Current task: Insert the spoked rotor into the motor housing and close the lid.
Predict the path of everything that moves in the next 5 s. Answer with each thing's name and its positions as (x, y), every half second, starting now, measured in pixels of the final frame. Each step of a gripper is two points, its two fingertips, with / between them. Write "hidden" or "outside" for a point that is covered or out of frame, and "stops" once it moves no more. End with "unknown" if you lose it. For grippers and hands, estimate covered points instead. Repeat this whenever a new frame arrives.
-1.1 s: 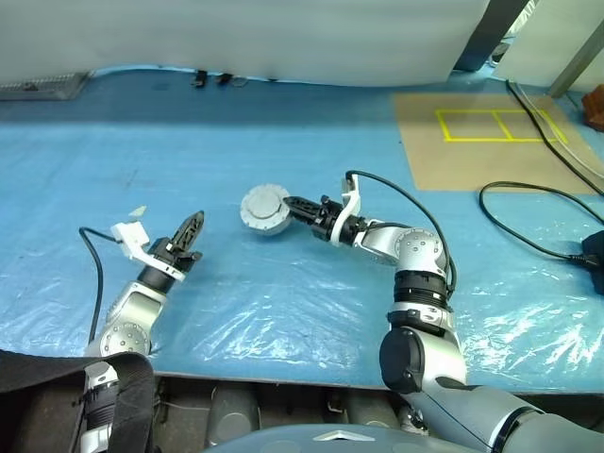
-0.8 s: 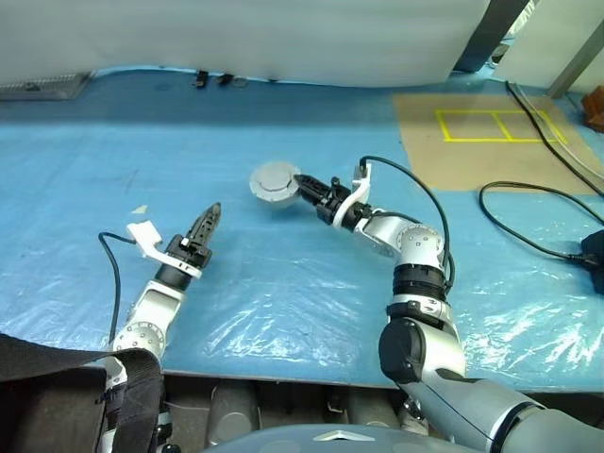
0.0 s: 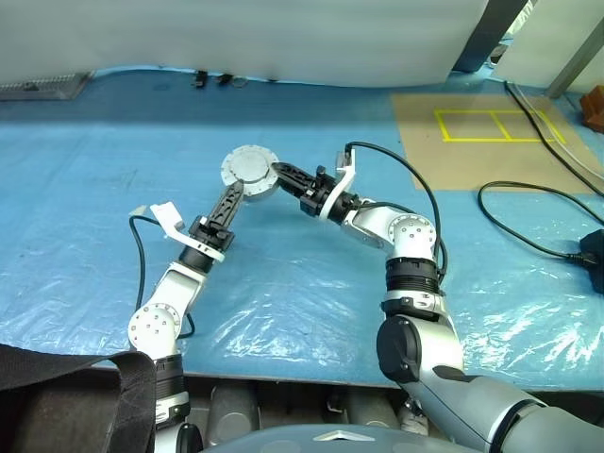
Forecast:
round gray motor housing: (251, 173) (232, 191) (234, 192) (228, 189) (186, 192) (157, 211) (149, 216) (126, 227) (137, 223) (147, 218) (146, 219)
left gripper: (242, 181)/(235, 195) (246, 175)/(239, 193) (247, 176)/(241, 194) (237, 174)/(234, 192) (191, 175)/(191, 194) (160, 190)/(162, 210) (147, 189)/(152, 213) (139, 196)/(134, 226) (164, 202)/(136, 227) (212, 195)/(175, 206) (253, 184)/(221, 181)
right gripper: (272, 165)/(271, 178) (253, 180)/(254, 193) (258, 176)/(260, 190) (278, 159)/(284, 176) (281, 150)/(290, 171) (273, 145)/(283, 166) (272, 145)/(282, 166) (270, 147)/(281, 168) (270, 152)/(283, 171) (278, 178)/(295, 182) (287, 209)/(309, 194)

